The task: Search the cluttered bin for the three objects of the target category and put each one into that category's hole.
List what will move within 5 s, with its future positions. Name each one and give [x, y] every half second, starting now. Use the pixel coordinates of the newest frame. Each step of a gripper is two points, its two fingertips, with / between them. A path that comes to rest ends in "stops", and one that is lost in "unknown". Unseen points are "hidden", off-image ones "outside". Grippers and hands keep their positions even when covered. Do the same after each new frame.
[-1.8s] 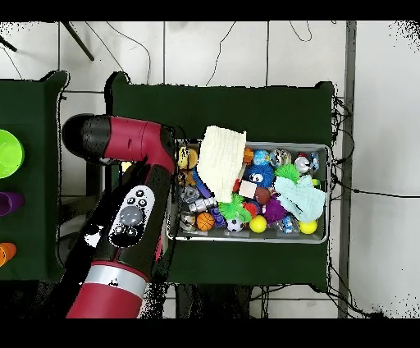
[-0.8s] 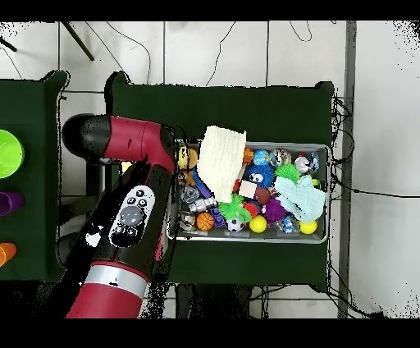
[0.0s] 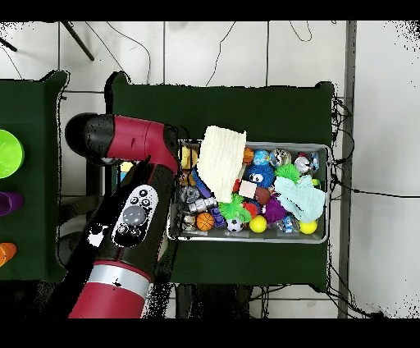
gripper: [142, 147]/[150, 156] [142, 147]/[150, 156] [142, 147]/[150, 156] [146, 151]/[146, 151] [146, 149]/[146, 149] [147, 150]/[147, 150] [145, 157]/[145, 157] [143, 151]/[143, 151] [150, 145]/[150, 145] [166, 151]/[166, 151] [171, 157]/[171, 157]

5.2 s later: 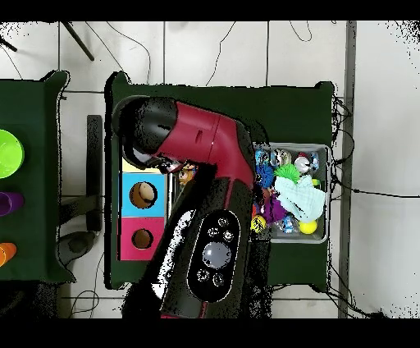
gripper: [173, 159]/[173, 159] [181, 162]/[181, 162] [199, 159]/[199, 159] [217, 166]/[217, 166] [213, 167]/[213, 167] [205, 169]/[205, 169] [203, 171]/[203, 171] [202, 167]/[202, 167] [202, 169]/[202, 169] [204, 174]/[204, 174] [204, 181]/[204, 181]

